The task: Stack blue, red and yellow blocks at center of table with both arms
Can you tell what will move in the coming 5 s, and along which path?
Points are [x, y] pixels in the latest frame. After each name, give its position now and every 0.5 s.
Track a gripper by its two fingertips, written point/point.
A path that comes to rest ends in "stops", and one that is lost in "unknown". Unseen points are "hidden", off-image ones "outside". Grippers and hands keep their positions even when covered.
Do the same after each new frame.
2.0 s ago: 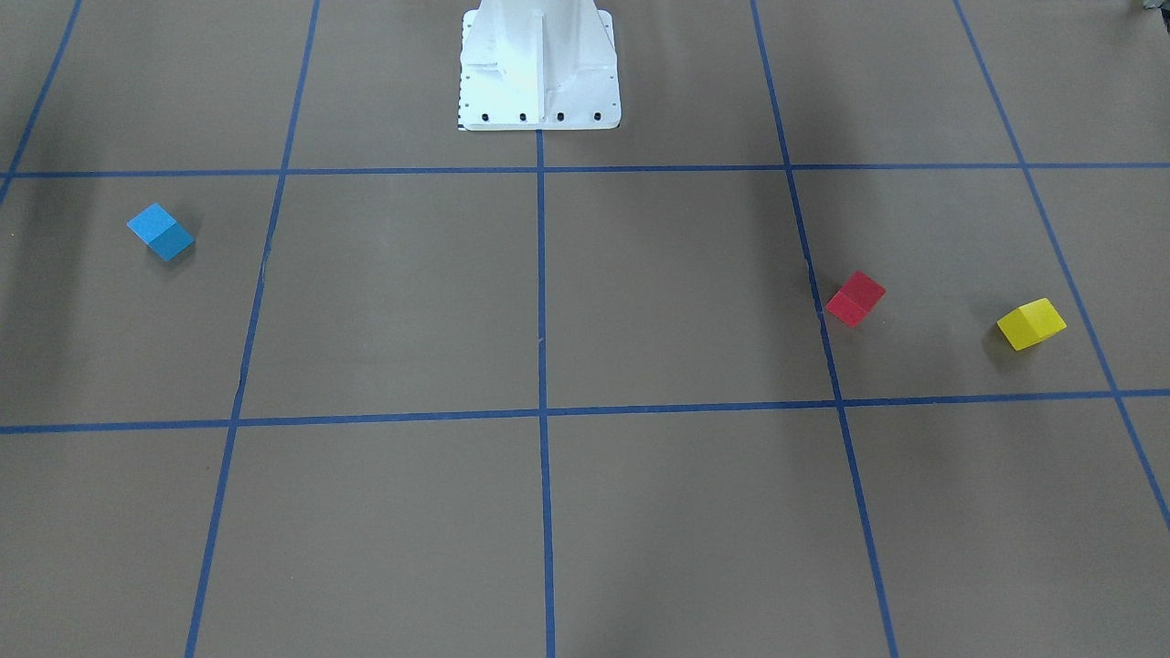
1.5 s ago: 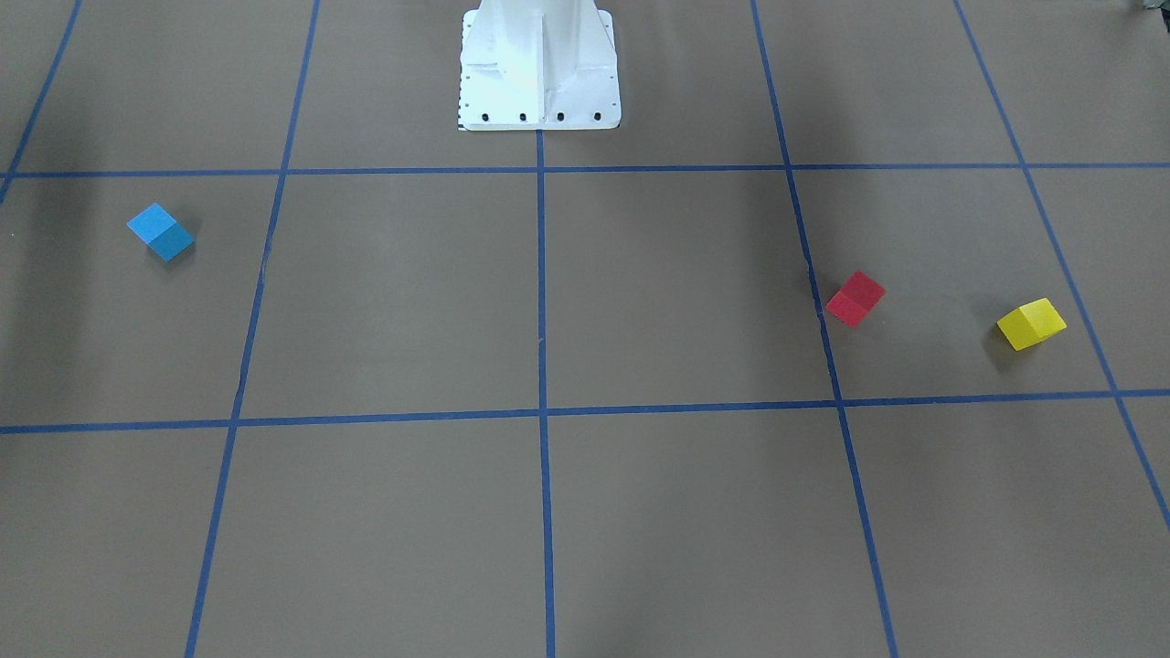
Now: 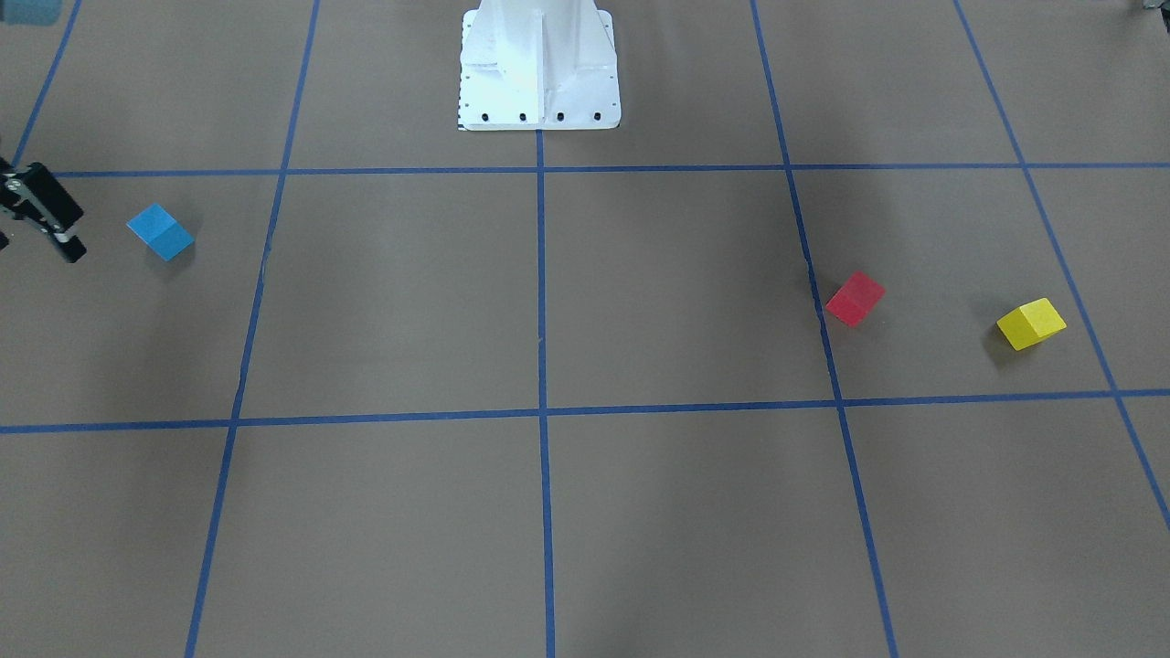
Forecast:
blue block: [161, 232] [161, 232] [161, 232] [161, 232] [161, 232] [198, 238] [249, 245] [354, 257] [449, 287] [514, 320] [536, 333]
robot's right gripper: [70, 255]/[1, 250] [150, 243]/[95, 220] [169, 247]/[121, 221] [171, 255]/[124, 227] [174, 249]/[129, 220] [188, 253]/[160, 237] [271, 261]/[234, 254] [405, 263]/[366, 266] [521, 281]/[482, 286] [565, 322]/[526, 326] [561, 338]/[523, 340]

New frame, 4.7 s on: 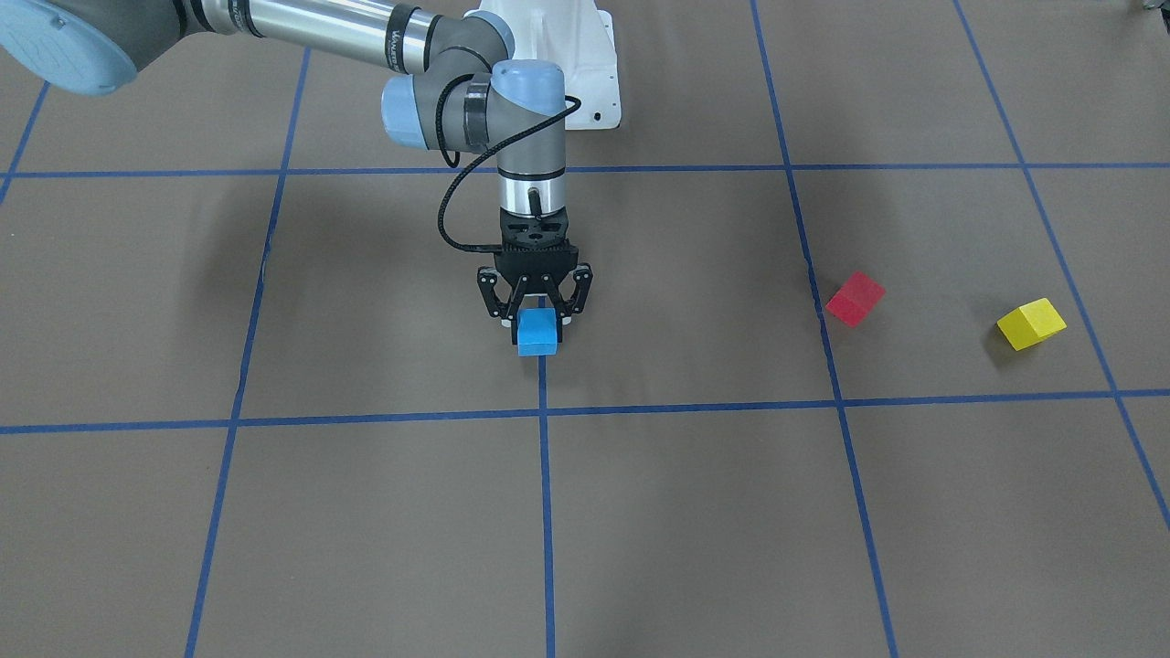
robot's left gripper: outside outside outside outside outside outside/[1094, 193] [1021, 254]/[952, 219] [952, 291]/[892, 257] [889, 307]/[833, 276] [881, 315]/[826, 285] [877, 316]/[829, 290]
robot's right gripper: [562, 333]/[523, 336] [561, 339]/[522, 341] [564, 340]/[523, 341] [584, 330]/[517, 333] [540, 371]/[463, 375] [260, 419]/[164, 434] outside outside outside stops

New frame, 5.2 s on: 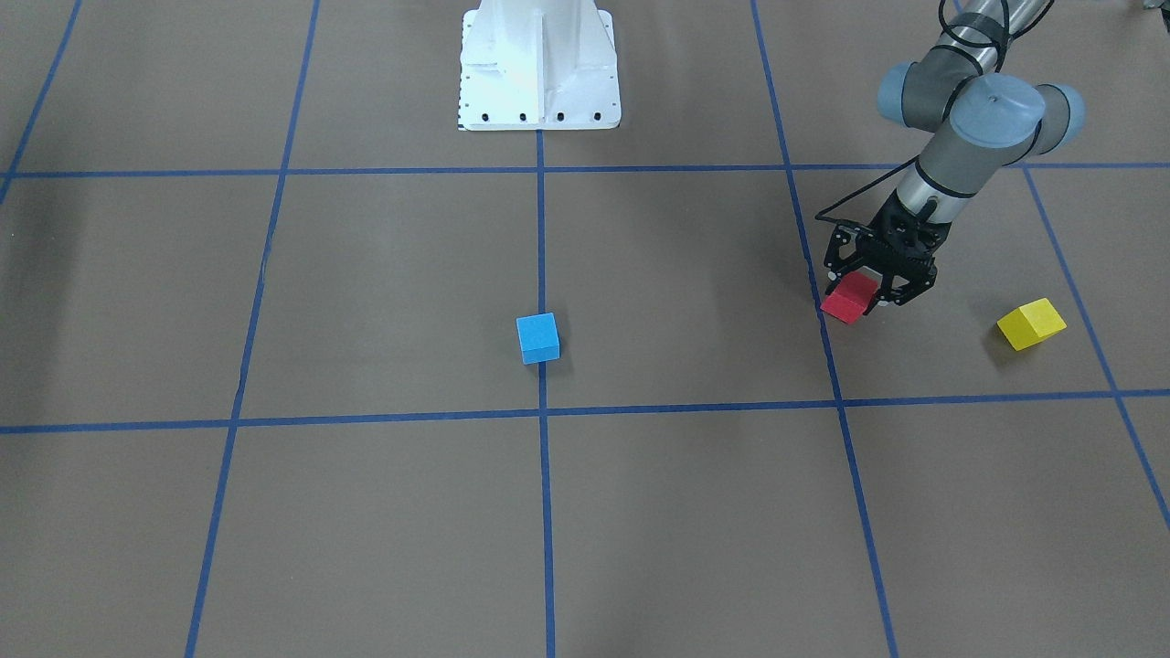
red block: [850, 298] [826, 283] [677, 267] [621, 281] [579, 299] [538, 317] stops
robot's left gripper: [865, 312]/[830, 293] [826, 295]/[792, 278] [694, 277]/[653, 269] [576, 295]/[535, 299] [554, 319]/[515, 326] [557, 323]/[519, 330] [556, 323]/[518, 330] [560, 326]/[522, 332] [568, 327]/[519, 334] [591, 312]/[522, 312] [795, 300]/[725, 280]

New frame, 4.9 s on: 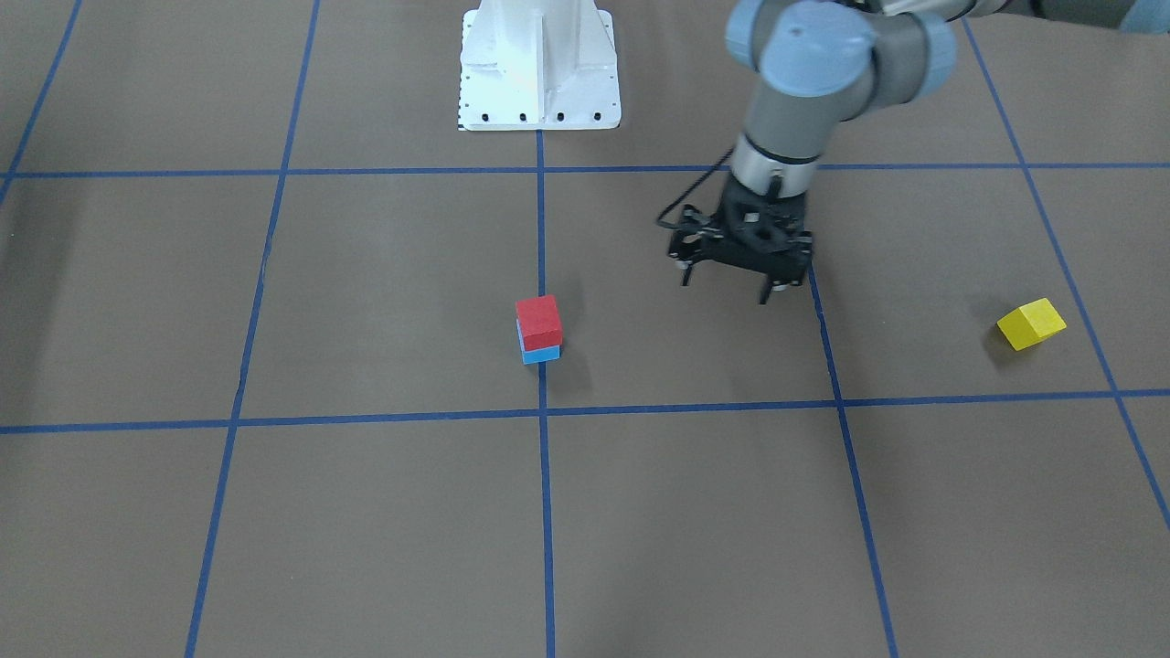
yellow block: [1031, 324] [1031, 324] [1031, 324] [1031, 324] [1031, 324] [1029, 324] [1027, 324] [1018, 326] [997, 334] [884, 356] [772, 339]
robot's left gripper: [757, 300]/[688, 283] [998, 301]/[932, 266] [1077, 312]/[1024, 268] [1079, 322]/[1030, 277] [1078, 342]/[1028, 297] [1074, 344]/[1026, 299] [1057, 343]/[1012, 299] [1030, 338]/[1002, 312] [1006, 345]/[973, 325] [898, 366]/[863, 355] [730, 329]/[690, 325]

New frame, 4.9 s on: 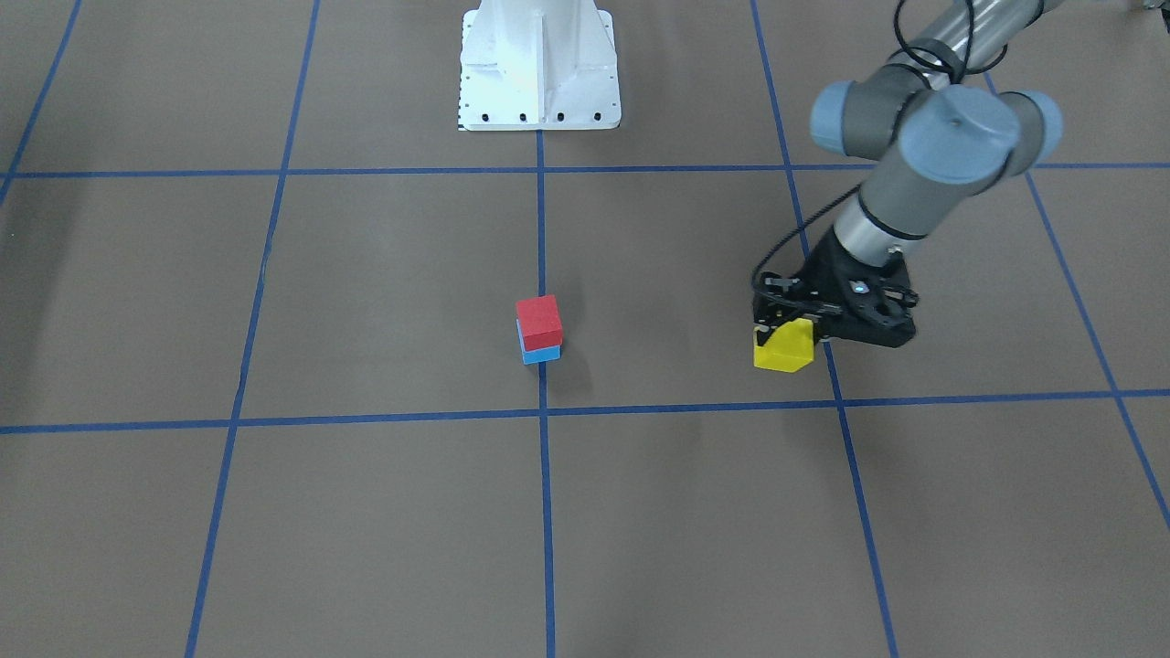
yellow block: [784, 342] [691, 318] [598, 295] [536, 282] [537, 290] [537, 297] stops
robot's left gripper: [754, 337]/[715, 332] [622, 279]/[580, 280] [559, 271]/[517, 275] [556, 284]/[515, 289] [557, 294]/[517, 299] [559, 297]/[519, 302] [563, 298]/[515, 304] [574, 296]/[505, 301] [730, 264]/[648, 253] [1116, 232]/[1019, 206] outside

